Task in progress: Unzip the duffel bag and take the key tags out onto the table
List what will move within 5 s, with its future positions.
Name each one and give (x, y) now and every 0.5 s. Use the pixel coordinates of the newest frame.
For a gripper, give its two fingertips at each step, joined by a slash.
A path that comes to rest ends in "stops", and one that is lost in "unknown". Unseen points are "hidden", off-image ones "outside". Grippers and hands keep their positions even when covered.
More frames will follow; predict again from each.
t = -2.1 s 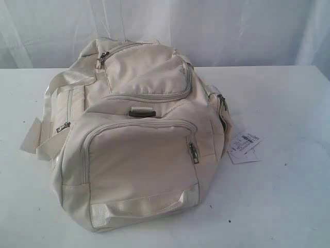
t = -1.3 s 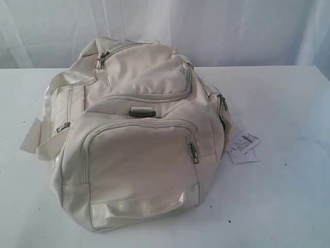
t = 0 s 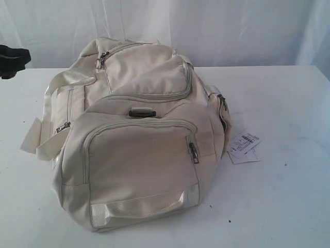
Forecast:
cream duffel bag: (135, 134) (135, 134) (135, 134) (135, 135) (135, 135) (127, 138) (120, 142) (135, 148) (133, 156) (130, 160) (130, 160)
robot's left gripper: (9, 57)/(33, 56) (36, 52)/(59, 50) (65, 54)/(88, 57) (83, 71)/(90, 72) (82, 72)/(86, 72) (71, 73)/(74, 73) (56, 84)/(57, 82) (42, 128)/(45, 125) (36, 167)/(39, 165) (37, 169)/(40, 167) (37, 169)/(40, 167)
robot's right gripper: outside outside (291, 163)/(316, 158) (271, 173)/(296, 172) (216, 106)/(228, 122) (144, 105)/(151, 129) (161, 97)/(162, 99) (213, 69)/(214, 70) (191, 58)/(196, 60) outside (73, 148)/(89, 134)

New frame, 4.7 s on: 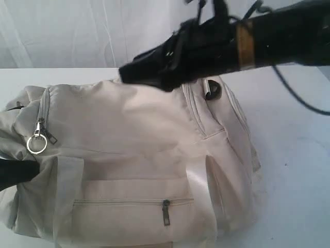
robot's right gripper: (119, 68)/(134, 58) (52, 149)/(71, 137) (33, 133)/(54, 128) (34, 134)/(53, 131) (25, 153)/(42, 148) (25, 142)/(42, 136) (39, 134)/(56, 127) (58, 128)/(71, 115) (68, 89)/(68, 89) (69, 65)/(98, 73) (45, 85)/(69, 98)

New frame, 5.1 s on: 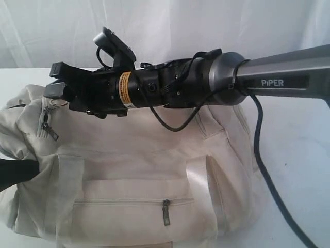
robot's right gripper: (44, 91)/(67, 104) (48, 93)/(68, 105) (48, 102)/(64, 115) (47, 95)/(58, 102) (62, 109)/(77, 119) (61, 142)/(76, 141) (69, 146)/(77, 129) (57, 132)/(66, 119) (54, 134)/(61, 123) (65, 122)/(65, 122) (65, 75)/(65, 75)

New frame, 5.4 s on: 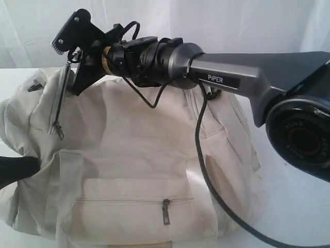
cream duffel bag: (129, 157) (128, 156) (127, 154) (126, 153) (125, 152) (125, 151) (124, 150) (124, 148) (123, 145) stops
robot's left gripper: (38, 166)/(41, 165) (32, 144)/(35, 144) (13, 113)/(36, 119) outside/(17, 86) (35, 65)/(61, 76) (56, 78)/(59, 80) (36, 70)/(40, 72) (34, 69)/(38, 70) (30, 68)/(34, 70) stops
robot's right gripper: (77, 57)/(78, 57) (91, 51)/(91, 51) (88, 50)/(88, 49) (70, 44)/(71, 43) (62, 44)/(62, 44) (67, 40)/(68, 39) (84, 42)/(85, 42) (119, 43)/(120, 43) (168, 28)/(168, 28) (207, 37)/(208, 37) (223, 53)/(223, 53)

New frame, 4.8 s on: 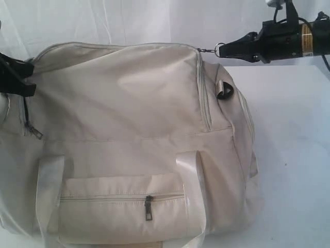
cream duffel bag: (123, 144) (123, 145) (123, 146) (121, 149) (121, 153) (121, 154) stops
robot's left gripper: (28, 68)/(32, 70) (27, 68)/(31, 70) (27, 68)/(31, 70) (26, 68)/(31, 69) (31, 44)/(53, 56) (103, 53)/(123, 71) (168, 58)/(189, 79) (176, 77)/(186, 96) (181, 81)/(183, 86) (191, 72)/(202, 105) (193, 87)/(194, 90)
robot's right gripper: (219, 51)/(219, 51) (223, 65)/(224, 65) (225, 88)/(225, 88) (218, 114)/(219, 114) (216, 118)/(216, 118) (213, 99)/(213, 99) stops

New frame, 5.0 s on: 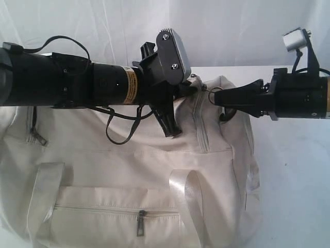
robot's left gripper: (193, 87)/(194, 90) (194, 84)/(195, 87) (195, 70)/(196, 72) (194, 66)/(195, 67) (186, 63)/(192, 69) (164, 44)/(185, 64) (186, 74)/(210, 86) (181, 82)/(203, 93) (181, 83)/(198, 90) (182, 82)/(184, 83) (171, 75)/(173, 76)
robot's right gripper: (213, 98)/(213, 98) (214, 111)/(214, 111) (214, 104)/(215, 104) (202, 114)/(203, 114) (199, 117)/(200, 117) (197, 133)/(198, 133) (197, 131)/(197, 131) (193, 128)/(193, 128) (181, 133)/(182, 133) (181, 133)/(182, 133) (184, 141)/(184, 141)

